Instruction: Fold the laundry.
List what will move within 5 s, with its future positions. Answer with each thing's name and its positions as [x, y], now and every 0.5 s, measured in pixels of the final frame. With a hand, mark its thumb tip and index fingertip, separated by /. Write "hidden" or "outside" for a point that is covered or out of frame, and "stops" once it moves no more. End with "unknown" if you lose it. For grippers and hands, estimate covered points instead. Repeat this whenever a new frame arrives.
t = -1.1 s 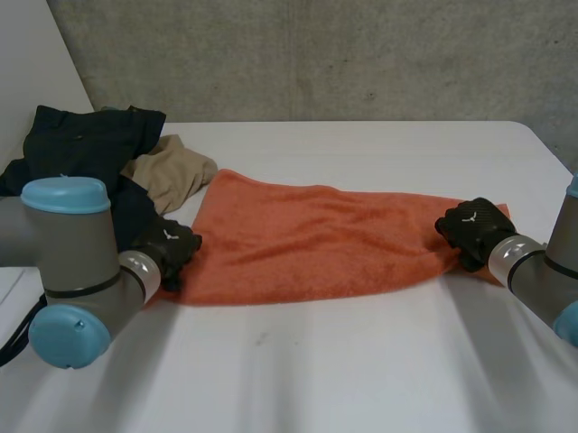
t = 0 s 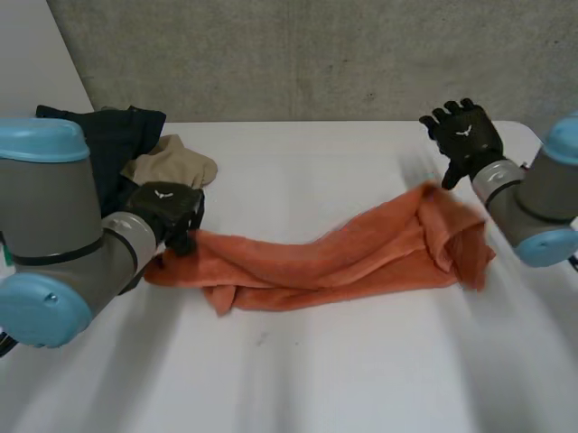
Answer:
orange towel: [339, 257] [339, 200] [339, 143] [334, 142] [321, 226] [317, 226] [316, 226] [325, 219] [340, 210] [339, 205] [339, 58]
left black robot hand: [185, 251]/[195, 227] [166, 169]/[174, 150] [146, 88]/[153, 73] [145, 106]/[150, 91] [172, 273]/[176, 250] [152, 295]/[170, 247] [146, 312]/[169, 267] [129, 276]/[146, 241] [100, 218]/[109, 194] [121, 201]/[131, 179] outside
right black robot hand: [446, 187]/[422, 119] [483, 120]/[466, 75] [520, 53]/[511, 31] [533, 76]/[524, 66] [509, 233]/[492, 218] [493, 260]/[465, 218] [484, 254]/[472, 236] outside outside [576, 200]/[569, 189] outside

